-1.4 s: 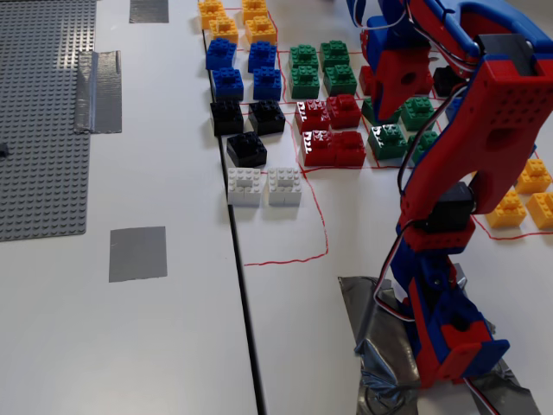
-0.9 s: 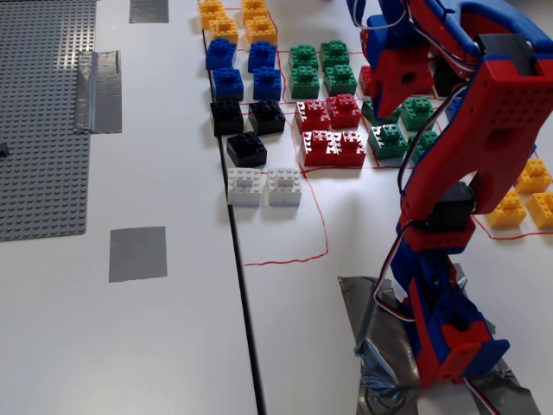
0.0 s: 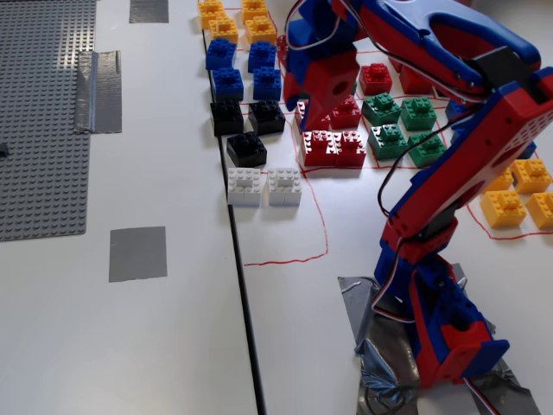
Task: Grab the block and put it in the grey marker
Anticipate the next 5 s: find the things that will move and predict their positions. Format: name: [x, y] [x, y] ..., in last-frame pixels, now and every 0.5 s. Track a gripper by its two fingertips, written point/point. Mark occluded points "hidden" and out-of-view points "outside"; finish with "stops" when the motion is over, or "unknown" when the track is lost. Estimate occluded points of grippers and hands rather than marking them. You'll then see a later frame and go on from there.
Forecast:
black block: [247, 149] [247, 149] [247, 149] [247, 149] [222, 138] [191, 125] [160, 112] [131, 204] [156, 224] [154, 244] [151, 246]
red and blue gripper: [290, 107]/[304, 130] [243, 107]/[269, 140] [233, 121]/[260, 155] [234, 133]/[258, 162] [208, 125]/[235, 152] [176, 113]/[207, 137] [143, 101]/[179, 122] [107, 203]/[156, 205] [136, 225]/[179, 224] [132, 245]/[175, 242] [156, 190]/[184, 191]

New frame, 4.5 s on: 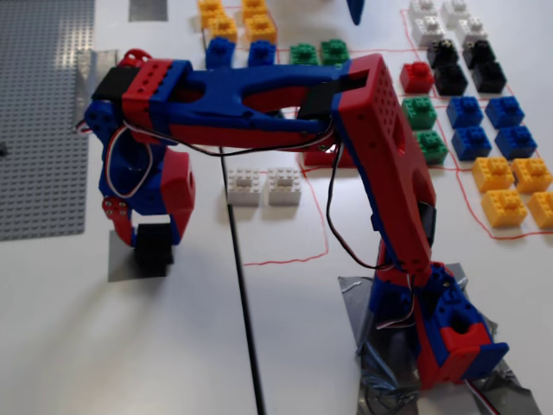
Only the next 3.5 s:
red and blue gripper: [132, 245]/[175, 242] [156, 190]/[184, 191] [180, 135]/[193, 140] [296, 56]/[301, 62] [419, 53]/[422, 59] [415, 57]/[417, 65] [414, 61]/[416, 70] [413, 63]/[416, 73]

